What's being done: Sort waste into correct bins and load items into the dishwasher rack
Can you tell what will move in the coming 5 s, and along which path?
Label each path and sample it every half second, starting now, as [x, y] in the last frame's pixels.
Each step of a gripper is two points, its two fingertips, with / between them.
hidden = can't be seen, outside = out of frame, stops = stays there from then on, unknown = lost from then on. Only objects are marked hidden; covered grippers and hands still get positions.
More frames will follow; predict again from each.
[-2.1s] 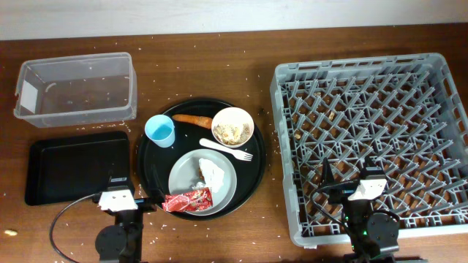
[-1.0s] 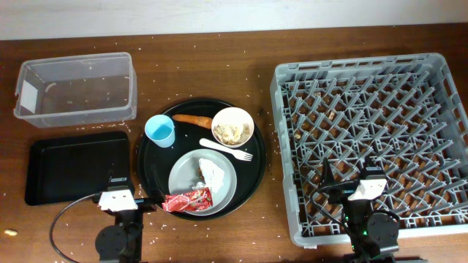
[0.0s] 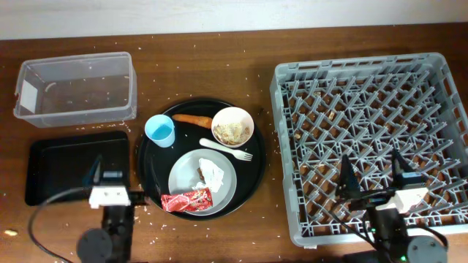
light blue cup: [160, 131] [160, 131] [160, 131] [169, 124] [203, 95] [229, 83] [240, 91] [287, 123] [334, 156] [360, 175] [355, 176]
robot's left gripper: [102, 157]/[148, 156] [118, 101]/[158, 102] [168, 128]/[183, 129] [175, 131]/[175, 131] [209, 86]/[209, 86] [241, 83]/[241, 83] [241, 84]/[241, 82] [220, 69]/[220, 67] [186, 79]/[203, 80] [180, 80]/[198, 81] [180, 80]/[198, 81]
robot's right gripper: [345, 154]/[391, 150] [325, 128]/[367, 122] [298, 132]/[328, 128] [299, 135]/[327, 131] [283, 107]/[309, 99] [258, 96]/[268, 80] [248, 99]/[252, 89] [296, 95]/[303, 93] [364, 173]/[383, 179] [350, 157]/[376, 164] [345, 133]/[373, 141]

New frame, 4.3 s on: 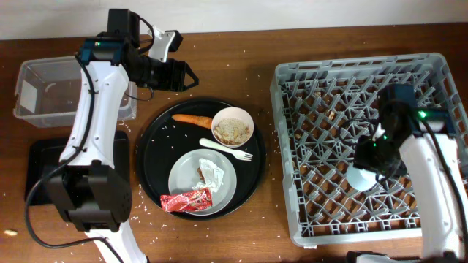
light blue cup: [362, 175] [357, 176] [353, 176] stops
pale pink bowl: [233, 127] [233, 127] [233, 127] [233, 127] [232, 126] [212, 122] [123, 139] [112, 164] [75, 152] [75, 146] [77, 144]
rice and food scraps: [231, 132] [231, 132] [231, 132] [231, 132] [231, 130] [210, 126] [119, 142] [103, 172] [72, 177] [80, 179] [83, 180]
robot's left gripper: [180, 80]/[198, 81] [180, 80]/[198, 81] [177, 86]/[195, 87] [242, 125]/[252, 134] [250, 136]/[250, 136] [238, 122]/[238, 122] [145, 132]/[145, 132] [126, 154]/[126, 154] [78, 141]/[78, 141] [78, 134]/[78, 134] [71, 134]/[71, 134]
robot's right gripper: [360, 166]/[378, 171] [345, 155]/[373, 163] [271, 112]/[298, 109] [331, 112]/[359, 120] [331, 114]/[359, 122] [331, 115]/[359, 122] [331, 113]/[359, 120] [331, 114]/[359, 121] stops

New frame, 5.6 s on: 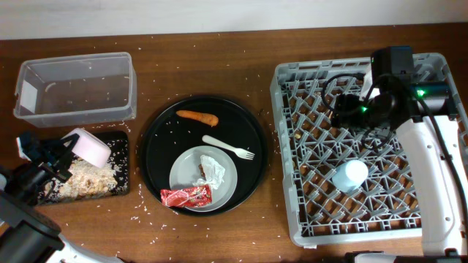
pale pink bowl: [88, 148] [91, 149] [71, 137] [117, 109] [171, 116] [176, 125] [178, 131] [180, 130] [187, 124] [194, 118] [232, 103]
robot's left gripper: [79, 136]/[79, 136] [82, 137]/[82, 137] [85, 123]/[85, 123] [124, 96]/[124, 96] [191, 122]/[191, 122] [196, 131]/[196, 131] [195, 132]/[201, 133] [119, 80]/[139, 76] [86, 91]/[112, 82] stops
robot's right gripper: [333, 118]/[361, 125] [333, 119]/[361, 126] [333, 119]/[361, 126] [333, 119]/[362, 126] [333, 118]/[362, 125] [333, 117]/[362, 124] [333, 117]/[362, 124] [231, 93]/[256, 91] [188, 131]/[207, 128] [199, 134]/[200, 133] [251, 102]/[251, 102]

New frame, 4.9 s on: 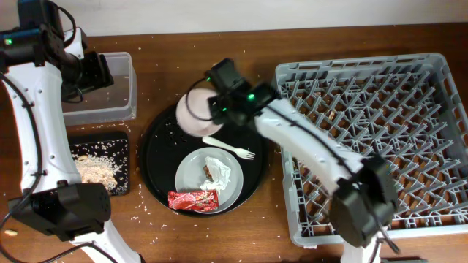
pale pink bowl: [200, 113] [363, 64] [343, 73] [346, 80] hidden hidden [318, 108] stops
orange carrot: hidden [198, 118] [198, 118] [198, 118] [198, 118] [198, 118] [198, 118] [198, 118] [198, 121] [194, 109] [115, 100]
robot's left gripper: [88, 90]/[113, 80] [87, 88]/[113, 79] [86, 83]/[112, 74] [86, 83]/[112, 74] [86, 82]/[112, 73] [85, 81]/[112, 72] [120, 75]/[147, 71] [182, 106]/[202, 103] [189, 122]/[210, 114] [194, 121]/[199, 120] [119, 60]/[127, 58]
robot's right gripper: [224, 107]/[224, 107] [371, 67]/[371, 67] [348, 64]/[348, 64] [351, 72]/[352, 72] [315, 86]/[331, 70] [289, 91]/[318, 71] [240, 100]/[270, 85] [268, 93]/[300, 85] [271, 98]/[303, 90] [272, 99]/[304, 91] [273, 103]/[305, 95]

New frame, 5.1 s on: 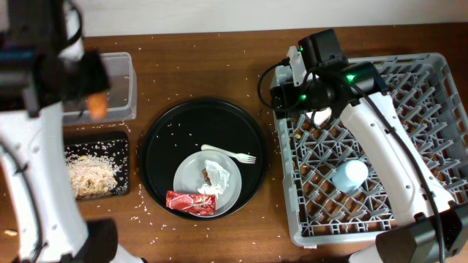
orange carrot: [96, 99] [97, 154] [99, 166] stops
crumpled white napkin: [215, 178] [215, 178] [215, 178] hidden hidden hidden [206, 152] [194, 167] [171, 132] [147, 95] [119, 104]
brown food morsel: [207, 175] [207, 175] [207, 175] hidden hidden hidden hidden hidden hidden [192, 180] [192, 180]
robot's left gripper: [93, 75]/[102, 73] [83, 163]/[86, 157] [92, 174]/[95, 162] [129, 136]/[150, 129] [201, 184]/[219, 195] [200, 183]/[217, 189] [208, 170]/[208, 170] [193, 146]/[193, 146] [192, 179]/[192, 179] [118, 76]/[118, 76] [77, 75]/[114, 62]

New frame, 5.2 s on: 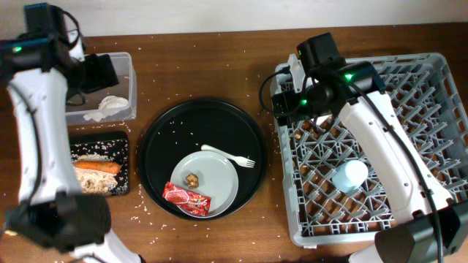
red snack wrapper: [187, 199] [187, 199] [187, 199] [187, 201] [187, 201] [187, 200] [187, 200] [150, 149] [89, 65] hidden hidden
robot's left gripper: [78, 90]/[115, 78] [117, 137]/[156, 129] [152, 181]/[186, 176] [160, 194]/[185, 193] [158, 188]/[175, 187] [165, 197]/[174, 196] [169, 188]/[170, 188] [152, 105]/[152, 105] [61, 58]/[63, 57] [73, 88]/[105, 68] [187, 138]/[215, 143]

